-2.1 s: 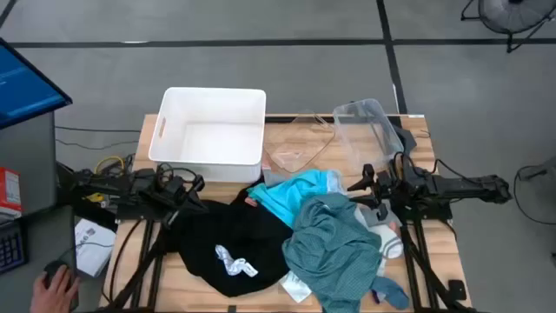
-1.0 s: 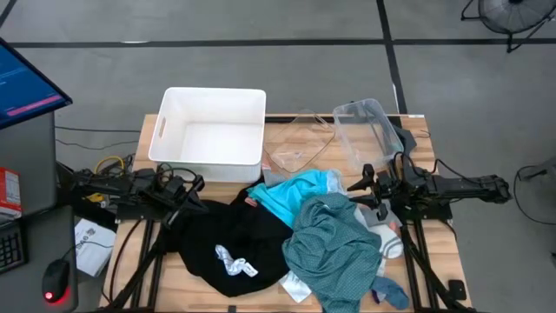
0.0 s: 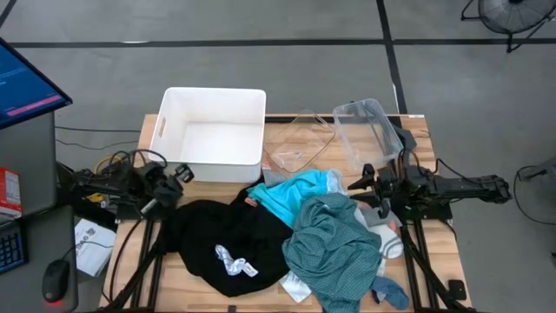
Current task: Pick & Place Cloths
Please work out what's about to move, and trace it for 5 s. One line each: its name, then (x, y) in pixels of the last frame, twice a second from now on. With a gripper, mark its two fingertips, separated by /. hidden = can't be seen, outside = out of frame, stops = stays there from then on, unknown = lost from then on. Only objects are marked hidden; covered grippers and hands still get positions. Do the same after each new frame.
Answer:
green patterned shirt: (333, 251) (333, 251) (333, 251) (333, 251) (333, 251) (332, 251) (331, 250) (330, 249) (310, 226) (297, 214) (290, 210)
robot's left gripper: (181, 195)/(181, 195) (162, 165)/(162, 165) (145, 173)/(145, 173) (214, 206)/(214, 206) (204, 204)/(204, 204) (207, 194)/(206, 195) (218, 196)/(209, 209) (225, 190)/(217, 205) (244, 168)/(240, 187) (260, 157)/(258, 181) (280, 154)/(279, 177)
robot's right gripper: (350, 196)/(347, 188) (372, 173)/(365, 168) (405, 154)/(400, 142) (351, 159)/(349, 149) (340, 207)/(342, 198) (334, 230)/(338, 217) (326, 236)/(333, 215) (325, 220)/(325, 219) (303, 171)/(303, 171) (273, 156)/(273, 156) (267, 154)/(267, 154)

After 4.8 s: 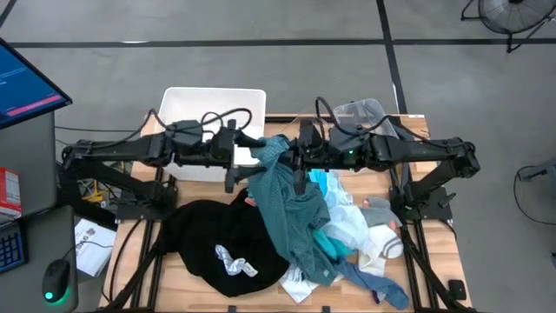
green patterned shirt: (291, 210) (288, 210) (283, 195) (215, 94) (201, 76) (210, 113) (216, 123) (221, 134) (224, 140) stops
robot's left gripper: (268, 147)/(268, 170) (292, 170)/(287, 192) (279, 156)/(279, 157) (190, 37)/(191, 39) outside (214, 82)/(215, 83) (217, 109)/(221, 115) (222, 122)/(229, 137) (215, 201)/(208, 219) (218, 253)/(208, 272) (231, 255)/(222, 272)
robot's right gripper: (268, 154)/(268, 154) (266, 156)/(266, 156) (276, 143)/(277, 138) (308, 113)/(309, 106) (285, 128)/(287, 122) (286, 146)/(287, 140) (296, 155)/(298, 147) (302, 166)/(307, 150) (307, 178)/(311, 160) (308, 188)/(311, 170) (309, 190)/(311, 172)

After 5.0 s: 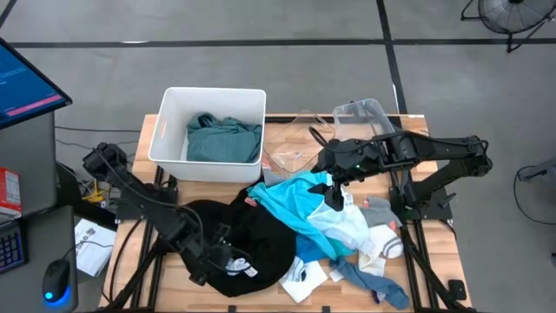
small white striped socks: (235, 263) (237, 266) (234, 229) (242, 191) (244, 197) (246, 193) (255, 190) (281, 154) (294, 145) (298, 151) (300, 151)
robot's left gripper: (231, 255)/(222, 272) (229, 260)/(228, 261) (236, 218)/(236, 218) (246, 176)/(246, 176) (250, 182)/(250, 182) (254, 179)/(254, 179) (257, 178)/(257, 181) (254, 173)/(255, 182) (254, 176)/(255, 184) (249, 199)/(247, 211) (252, 220)/(250, 233)
robot's right gripper: (309, 190)/(311, 172) (309, 190)/(311, 172) (299, 187)/(301, 169) (258, 194)/(259, 174) (250, 189)/(251, 170) (252, 193)/(251, 180) (260, 177)/(260, 176) (302, 127)/(302, 127) (303, 145)/(304, 143) (301, 151)/(311, 137) (304, 166)/(313, 150)

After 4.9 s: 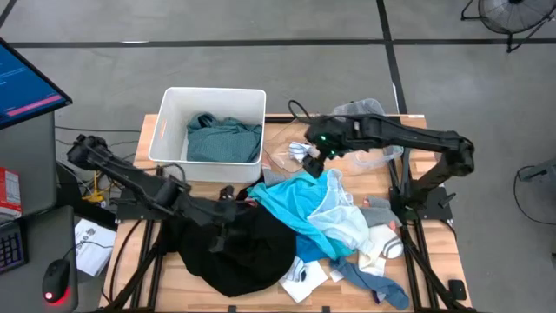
turquoise garment: (299, 205) (299, 205) (299, 205) (299, 205) (299, 202) (296, 181) (343, 124) (357, 111) (350, 125) (352, 127) (354, 129)
pale blue underwear: (341, 214) (341, 214) (341, 214) (340, 213) (335, 207) (331, 172) (376, 129) (388, 122) (381, 136) stops
robot's left gripper: (249, 218)/(248, 232) (257, 225)/(256, 238) (255, 218)/(254, 232) (254, 211)/(254, 224) (268, 190)/(269, 205) (273, 157)/(276, 173) (273, 159)/(276, 175) (273, 159)/(276, 175) (273, 160)/(276, 176) (272, 164)/(275, 179) (271, 165)/(274, 181)
robot's right gripper: (303, 161)/(313, 145) (317, 201)/(327, 184) (324, 239)/(335, 224) (330, 233)/(333, 229) (321, 212)/(322, 212) (322, 153)/(323, 153) (390, 81)/(391, 81) (364, 113)/(365, 113) (365, 116)/(366, 116) (367, 111)/(367, 111) (364, 126)/(364, 126)

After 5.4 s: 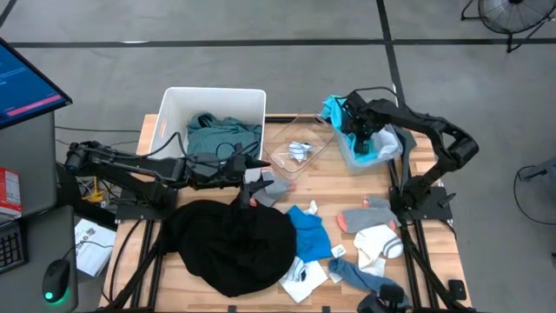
turquoise garment: (353, 130) (351, 130) (351, 130) (351, 130) (352, 130) (354, 129) (355, 128) (356, 137) (356, 138) (355, 140) (353, 142)
robot's right gripper: (360, 135)/(360, 135) (361, 136)/(362, 133) (359, 125)/(369, 110) (324, 93)/(336, 80) (327, 112)/(338, 99) (336, 106)/(336, 105) (352, 96)/(352, 96) (354, 130)/(354, 130) (359, 132)/(359, 132) (357, 137)/(357, 137) (351, 142)/(351, 142)

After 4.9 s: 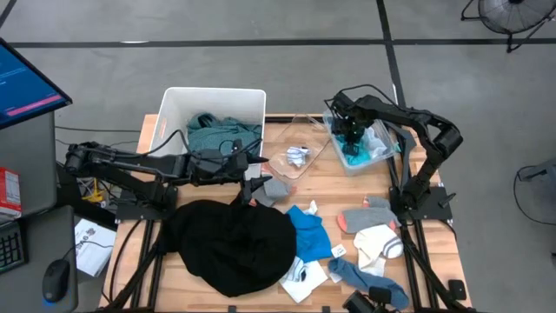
gray socks with pink toes: (367, 217) (367, 217) (367, 217) (367, 217) (367, 217) (367, 217) (358, 212) (334, 183) (302, 127) (297, 148) (298, 150)
robot's left gripper: (269, 161)/(272, 176) (269, 161)/(272, 176) (269, 161)/(272, 176) (256, 156)/(258, 172) (249, 156)/(250, 172) stops
robot's right gripper: (352, 142)/(352, 142) (358, 136)/(359, 132) (366, 141)/(371, 128) (369, 185)/(373, 173) (375, 214)/(379, 201) (373, 215)/(381, 203) (372, 217)/(373, 216) (336, 183)/(336, 183) (307, 127)/(307, 127) (300, 145)/(300, 145) (299, 149)/(304, 142)

